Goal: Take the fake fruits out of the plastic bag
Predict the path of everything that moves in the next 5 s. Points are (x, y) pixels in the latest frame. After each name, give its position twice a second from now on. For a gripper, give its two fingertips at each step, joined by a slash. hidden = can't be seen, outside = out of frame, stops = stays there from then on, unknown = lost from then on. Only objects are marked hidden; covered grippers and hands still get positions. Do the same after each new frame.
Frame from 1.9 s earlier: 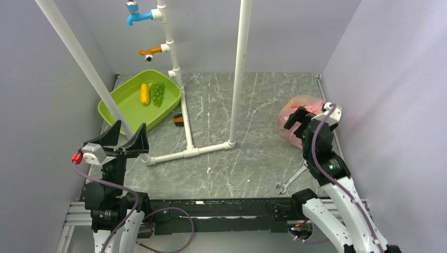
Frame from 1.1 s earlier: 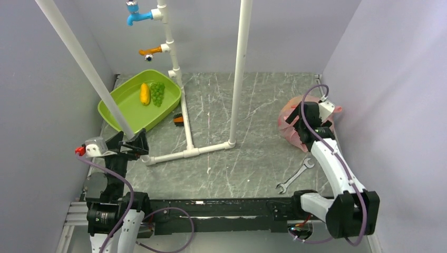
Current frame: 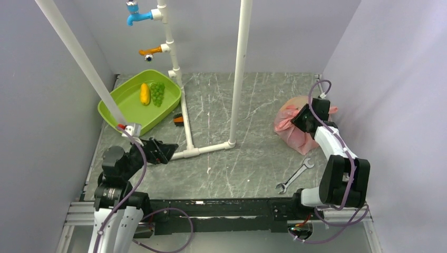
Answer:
pink plastic bag with fake fruits: (299, 124) (284, 137) (264, 151) (251, 164) (240, 177) (244, 174) (249, 171) (263, 144) (248, 116) (232, 118) (232, 119)
robot's left gripper: (162, 142)/(177, 144) (175, 145)/(186, 148) (201, 151)/(209, 157) (217, 128)/(225, 135) (215, 147)/(222, 156) (219, 150)/(227, 160) (214, 136)/(224, 146) (208, 105)/(221, 111) (213, 100)/(225, 101) (216, 109)/(225, 109) (218, 110)/(226, 110)
robot's right gripper: (291, 121)/(295, 123) (270, 142)/(272, 143) (251, 161)/(251, 161) (229, 174)/(229, 174) (216, 182)/(216, 182) (233, 172)/(246, 169) (244, 159)/(259, 163) (272, 133)/(273, 133) (245, 97)/(245, 97) (225, 107)/(226, 107) (227, 108)/(236, 108)

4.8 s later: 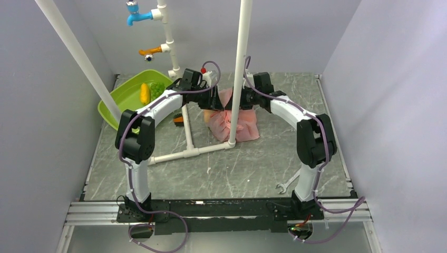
robot's left gripper: (218, 109)/(224, 109) (221, 113)/(225, 113) (217, 110)/(217, 110) (211, 105)/(211, 105) (215, 109)/(215, 109) (216, 110)/(216, 110) (216, 111)/(216, 111) (215, 110)/(215, 110) (206, 97)/(218, 98) (213, 100)/(222, 103) (218, 105)/(218, 105)
robot's right gripper: (225, 108)/(233, 108) (228, 112)/(236, 113) (240, 114)/(240, 114) (250, 110)/(253, 111) (236, 95)/(243, 94) (226, 109)/(230, 108) (227, 113)/(234, 111) (231, 110)/(232, 110) (225, 103)/(225, 102) (222, 108)/(222, 108) (226, 110)/(228, 110)

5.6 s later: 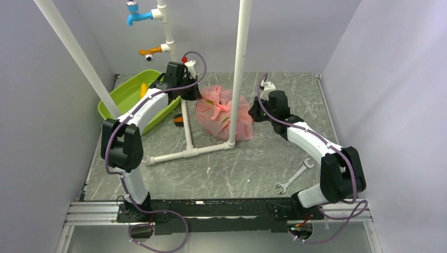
robot's left gripper: (201, 97)/(201, 97) (211, 101)/(211, 101) (212, 102)/(212, 102) (213, 102)/(213, 102) (214, 104)/(214, 104) (213, 104)/(213, 104) (210, 105)/(210, 105) (207, 101)/(209, 100) (202, 91)/(216, 98) (208, 90)/(208, 90) (195, 93)/(195, 93)
robot's right gripper: (249, 112)/(249, 112) (226, 98)/(232, 96) (216, 113)/(222, 110) (219, 111)/(225, 108) (220, 106)/(228, 103) (222, 114)/(227, 112) (244, 108)/(244, 108) (244, 101)/(244, 101) (232, 103)/(232, 103) (238, 110)/(238, 110) (253, 87)/(253, 87)

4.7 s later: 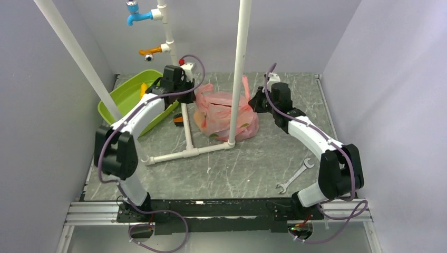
robot's left gripper: (196, 98)/(196, 98) (195, 90)/(195, 90) (204, 92)/(204, 92) (211, 95)/(211, 95) (212, 98)/(212, 98) (212, 98)/(212, 98) (209, 96)/(209, 96) (192, 81)/(192, 81) (192, 85)/(193, 85) (191, 88)/(204, 91) (207, 85)/(222, 88)
robot's right gripper: (250, 102)/(250, 102) (254, 77)/(254, 77) (255, 106)/(271, 107) (246, 85)/(264, 86) (232, 87)/(251, 86) (224, 94)/(242, 90) (236, 82)/(236, 82) (252, 42)/(252, 42) (257, 89)/(257, 89) (257, 97)/(257, 97) (255, 102)/(256, 102)

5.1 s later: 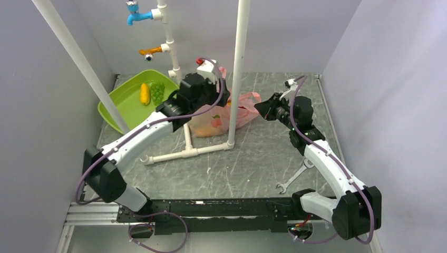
pink plastic bag with fake fruits: (219, 111) (219, 112) (219, 112) (219, 112) (219, 110) (223, 98) (226, 95) (223, 113) (222, 116) (221, 119) (221, 120)
white pipe frame with taps: (170, 87) (176, 87) (179, 86) (180, 86) (180, 86) (180, 86) (177, 87) stops
robot's left gripper: (214, 89)/(229, 92) (217, 69)/(234, 75) (212, 80)/(227, 85) (211, 75)/(226, 80) (218, 85)/(227, 88) (215, 62)/(215, 62) (213, 70)/(213, 70) (198, 127)/(198, 127) (201, 142)/(201, 142) (196, 156)/(200, 156) (196, 138)/(211, 143)
robot's right gripper: (255, 104)/(256, 104) (256, 104)/(257, 104) (257, 104)/(257, 104) (255, 105)/(256, 105) (255, 105)/(256, 105) (265, 77)/(265, 77) (272, 86)/(272, 87) (262, 119)/(262, 119) (263, 124)/(265, 124) (259, 126)/(265, 128) (250, 117)/(265, 116)

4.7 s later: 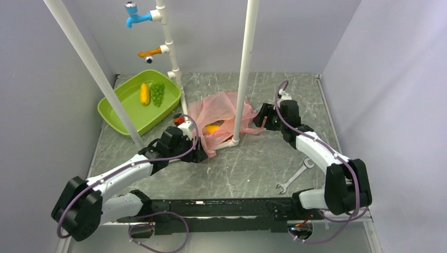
pink plastic bag with fake fruits: (221, 120) (221, 121) (221, 122) (221, 122) (221, 116) (224, 107) (224, 108) (224, 111) (224, 113) stops
robot's left gripper: (196, 154)/(207, 156) (189, 125)/(207, 130) (194, 120)/(212, 125) (199, 126)/(201, 127) (199, 113)/(199, 113) (193, 112)/(193, 112) (202, 111)/(202, 111) (206, 114)/(206, 114) (203, 114)/(203, 114) (200, 117)/(200, 117) (203, 120)/(203, 120)
robot's right gripper: (253, 120)/(266, 122) (251, 110)/(267, 108) (239, 112)/(253, 109) (239, 115)/(254, 111) (246, 110)/(247, 110) (258, 85)/(258, 85) (250, 84)/(267, 88) (236, 107)/(254, 107) (255, 111)/(255, 111) (251, 129)/(265, 132) (242, 118)/(253, 113)

